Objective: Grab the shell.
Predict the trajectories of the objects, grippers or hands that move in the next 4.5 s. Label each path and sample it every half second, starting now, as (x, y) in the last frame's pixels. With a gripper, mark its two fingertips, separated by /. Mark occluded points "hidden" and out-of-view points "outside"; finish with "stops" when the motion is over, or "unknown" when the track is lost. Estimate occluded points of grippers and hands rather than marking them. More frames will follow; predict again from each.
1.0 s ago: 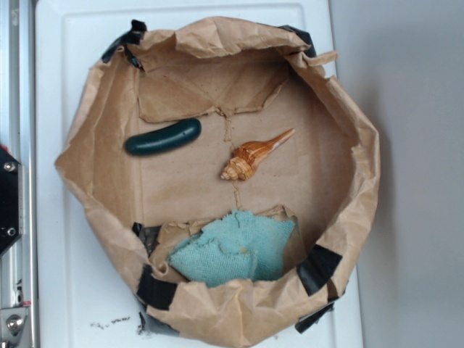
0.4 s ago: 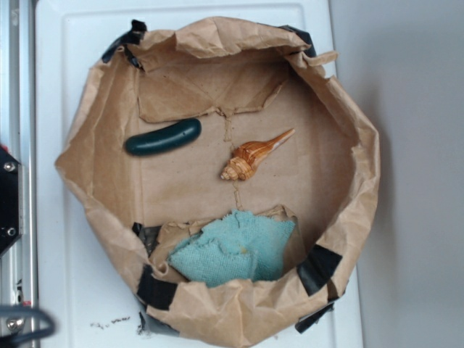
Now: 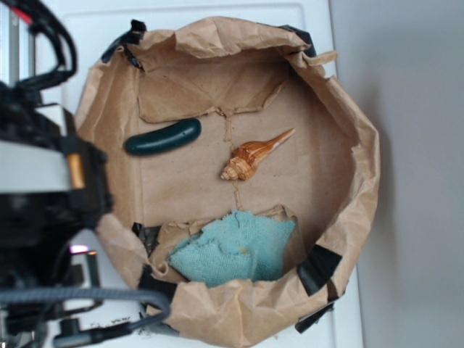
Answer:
robot's right gripper: (79, 167)/(93, 273) (163, 166)/(182, 254) (181, 164)/(201, 247) (245, 176)/(266, 242) (254, 165)/(276, 230) (241, 124)/(266, 191) (237, 104)/(263, 167) (249, 123)/(277, 180) (235, 154)/(260, 210) (238, 162)/(256, 202)

